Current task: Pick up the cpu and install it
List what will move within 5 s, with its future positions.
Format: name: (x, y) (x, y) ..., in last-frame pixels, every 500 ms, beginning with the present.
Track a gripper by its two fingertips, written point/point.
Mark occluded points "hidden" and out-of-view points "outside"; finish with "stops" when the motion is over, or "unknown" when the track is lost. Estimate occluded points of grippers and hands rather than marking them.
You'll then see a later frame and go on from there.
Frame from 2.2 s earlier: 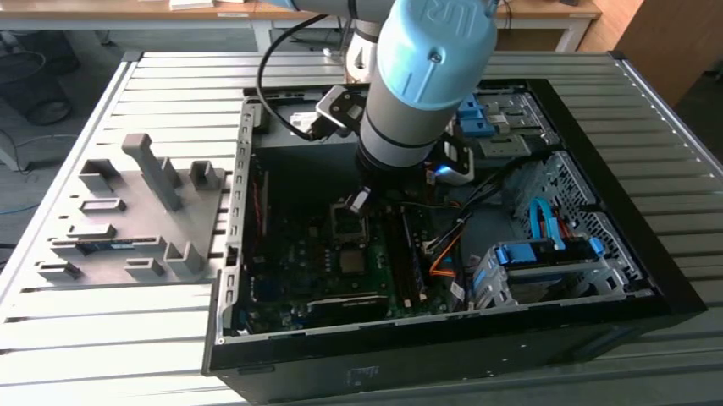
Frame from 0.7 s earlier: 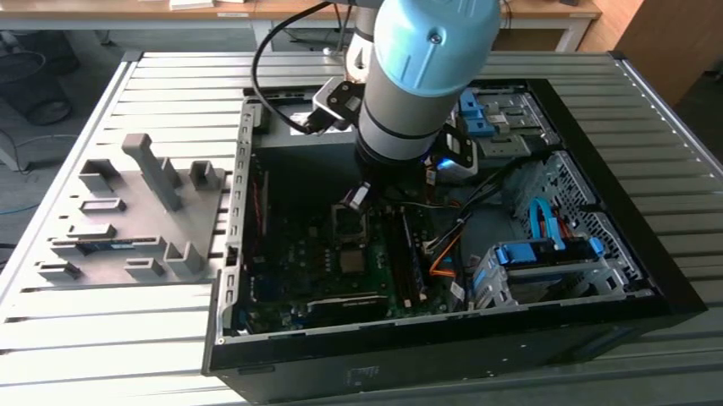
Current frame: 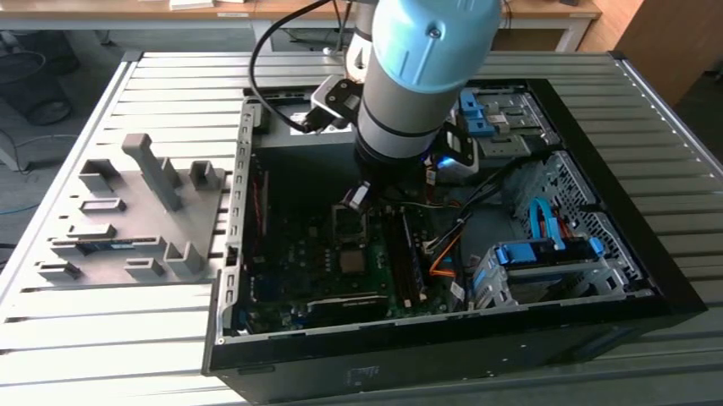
metal CPU socket retention plate: (349, 224) (349, 225) (349, 227) (349, 227) (349, 229) (349, 231) (350, 238) (350, 245) (351, 252) (351, 259) (351, 262)
gripper: (373, 196)/(372, 196) (373, 198)/(372, 198) (373, 200)/(373, 200) (373, 202)/(373, 202) (373, 205)/(373, 205) (373, 210)/(373, 210) (373, 214)/(373, 215) (373, 223)/(373, 223) (374, 230)/(373, 230) (375, 232)/(375, 233) (383, 236)/(383, 236)

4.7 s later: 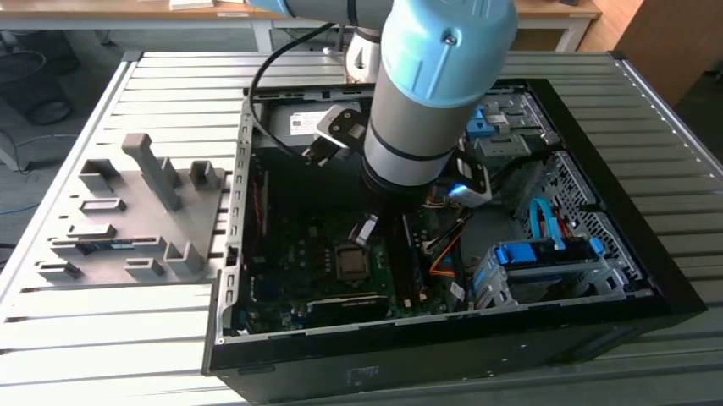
gripper: (378, 234)/(378, 234) (384, 236)/(384, 237) (385, 236)/(384, 236) (388, 234)/(388, 234) (388, 228)/(388, 228) (389, 224)/(389, 224) (391, 215)/(391, 215) stops

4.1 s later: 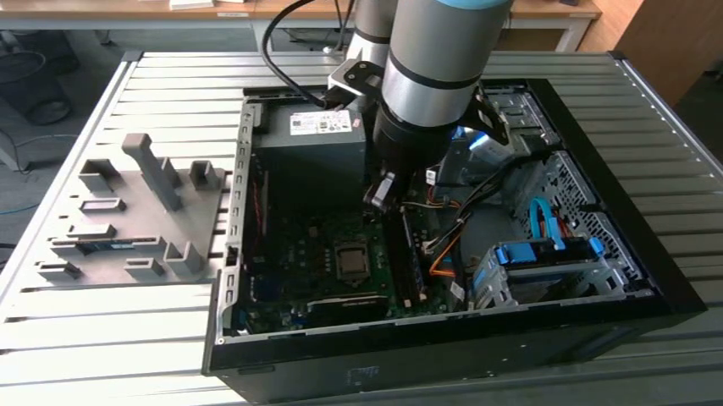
gripper: (391, 210)/(391, 210) (391, 210)/(391, 210) (390, 208)/(390, 208) (387, 207)/(387, 207) (385, 210)/(385, 210) (382, 211)/(382, 211) (373, 211)/(373, 211) (372, 216)/(372, 216) (373, 220)/(372, 220) stops

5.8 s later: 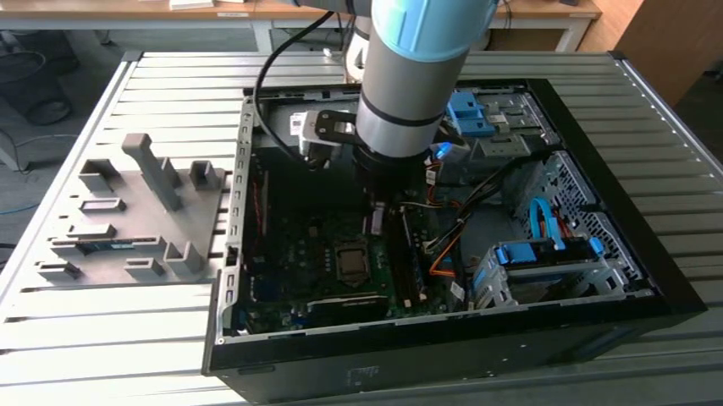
gripper: (370, 229)/(370, 229) (370, 231)/(370, 231) (377, 231)/(377, 231) (378, 235)/(378, 235) (378, 241)/(378, 241) (378, 246)/(378, 246) (378, 250)/(378, 250) (377, 254)/(377, 254) (377, 258)/(377, 258) (377, 262)/(377, 263) (378, 268)/(378, 268)

